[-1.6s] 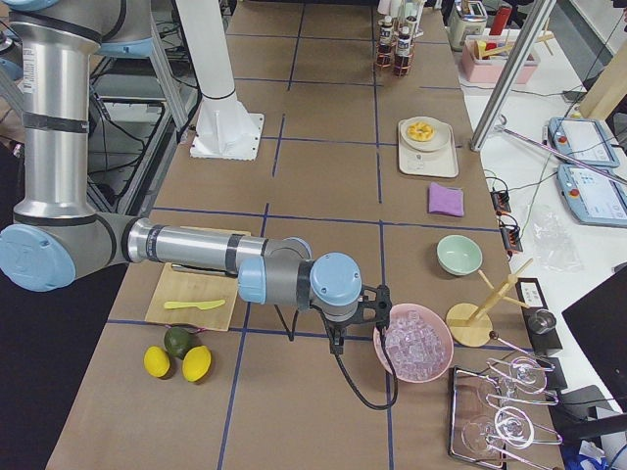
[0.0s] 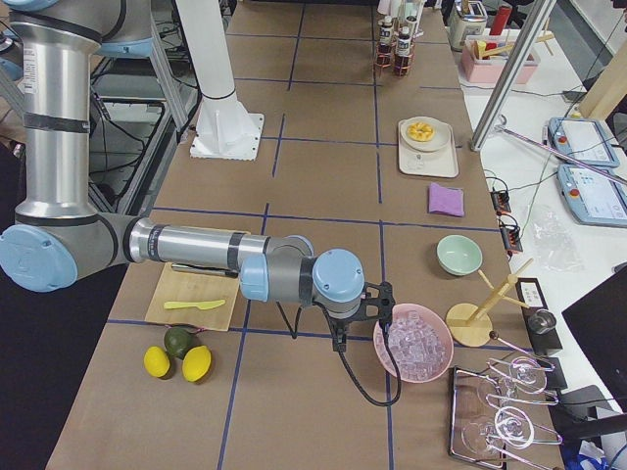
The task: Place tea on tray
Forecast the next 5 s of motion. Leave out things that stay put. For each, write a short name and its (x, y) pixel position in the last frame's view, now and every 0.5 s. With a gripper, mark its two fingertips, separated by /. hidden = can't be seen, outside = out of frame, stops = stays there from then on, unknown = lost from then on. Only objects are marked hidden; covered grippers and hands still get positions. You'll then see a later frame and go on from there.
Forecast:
robot's left gripper: outside outside outside outside outside outside outside/(382, 8) (384, 10)/(384, 19) (388, 16)/(388, 25) (388, 18)/(388, 25) (389, 20)/(389, 24)
robot's right gripper: (343, 303)/(341, 340) (346, 300)/(344, 337) (349, 293)/(349, 330) stops

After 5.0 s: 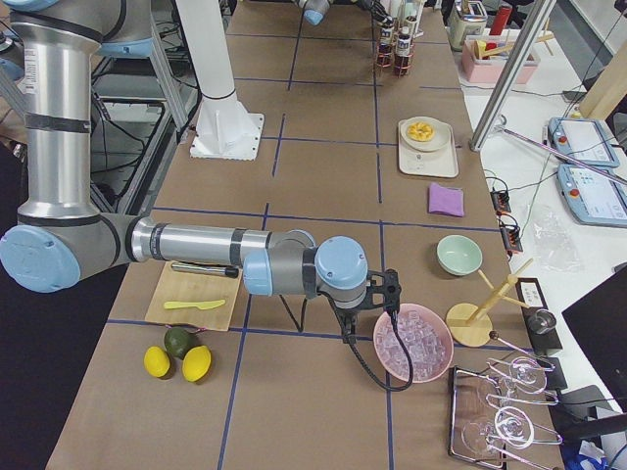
dark tea bottle with white cap: (385, 43) (386, 36) (387, 29) (387, 23) (386, 19) (383, 13) (379, 4) (373, 11) (363, 35) (351, 66) (351, 84)
robot's left gripper: (389, 20)/(389, 24) (388, 21)/(387, 25) (390, 16)/(389, 19) (394, 1)/(394, 4) outside outside outside outside (377, 5)/(377, 8) (361, 44)/(360, 48) (361, 76)/(361, 81)

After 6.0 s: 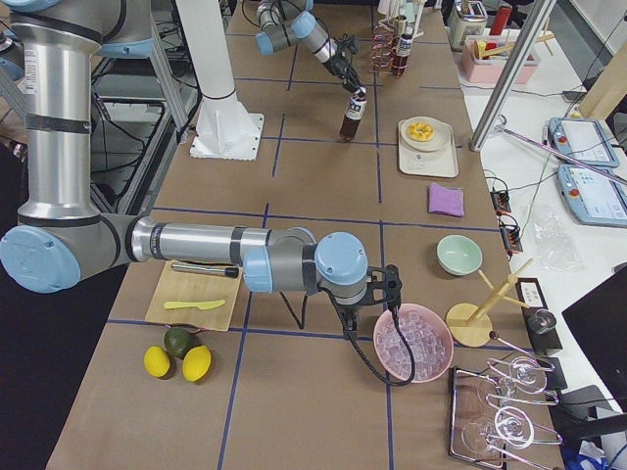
robot's left gripper: (362, 93)/(362, 97) (359, 95)/(359, 100) (358, 96)/(357, 101) (356, 91)/(355, 102) (355, 82)/(353, 93) (353, 67)/(351, 78) (349, 45)/(345, 57) (352, 24)/(348, 37) (354, 4)/(349, 18) outside outside
robot's right gripper: (351, 292)/(352, 329) (351, 292)/(352, 329) (350, 293)/(352, 330) (350, 293)/(352, 330) (353, 287)/(356, 324) (374, 256)/(379, 291) (385, 201)/(389, 232) (394, 153)/(397, 181) (389, 107)/(387, 132) (368, 83)/(366, 105) (348, 76)/(346, 94)

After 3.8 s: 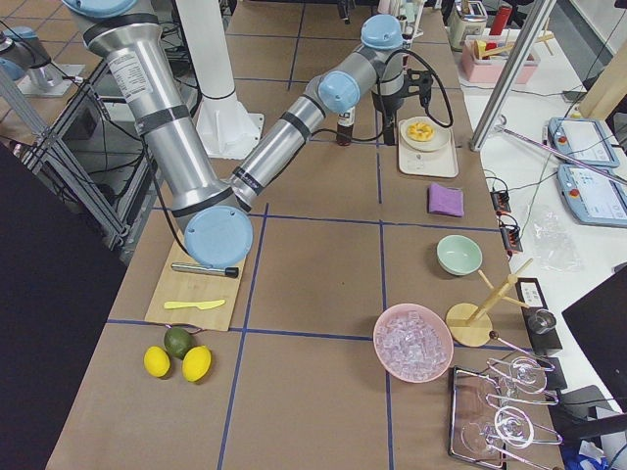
dark tea bottle with white cap: (345, 121) (345, 121) (345, 121) (345, 121) (345, 121) (345, 121) (345, 121) (345, 121) (346, 121) (362, 124) (393, 129)
robot's left gripper: (353, 11)/(348, 24) outside/(354, 5) outside outside outside outside outside outside outside outside outside
robot's right gripper: (392, 119)/(391, 145) (376, 89)/(374, 113) (353, 76)/(351, 96) (341, 78)/(340, 94) (344, 87)/(344, 102) (349, 88)/(349, 102) (349, 92)/(349, 104) (348, 95)/(349, 106) (347, 100)/(348, 105) (359, 95)/(359, 101) (398, 93)/(398, 98)

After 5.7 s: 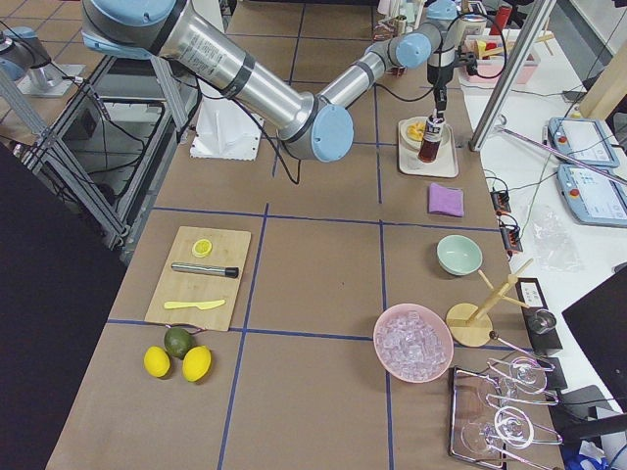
robot's right gripper: (438, 112)/(439, 118) (443, 119)/(444, 125) (441, 118)/(443, 124) (439, 121)/(441, 127) (439, 122)/(440, 128) (439, 121)/(440, 128) (439, 112)/(443, 126) (430, 95)/(434, 113) (399, 112)/(405, 132) (385, 140)/(393, 163) (375, 184)/(385, 210)

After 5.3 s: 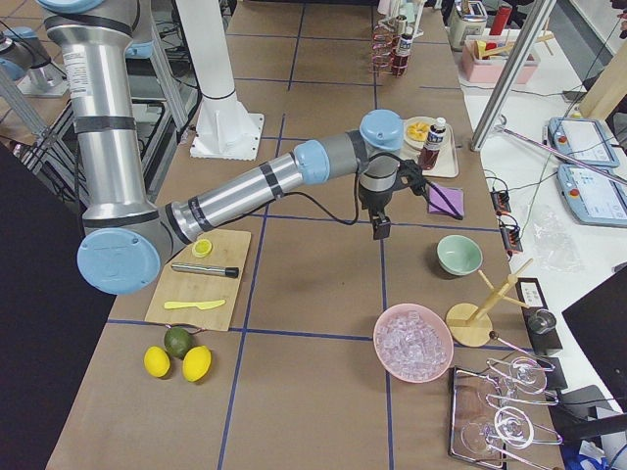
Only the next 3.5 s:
robot's right gripper: (366, 210)/(377, 238) (347, 260)/(357, 293) (325, 298)/(331, 334) (324, 310)/(327, 347) (330, 312)/(331, 349) (333, 309)/(333, 346) stops

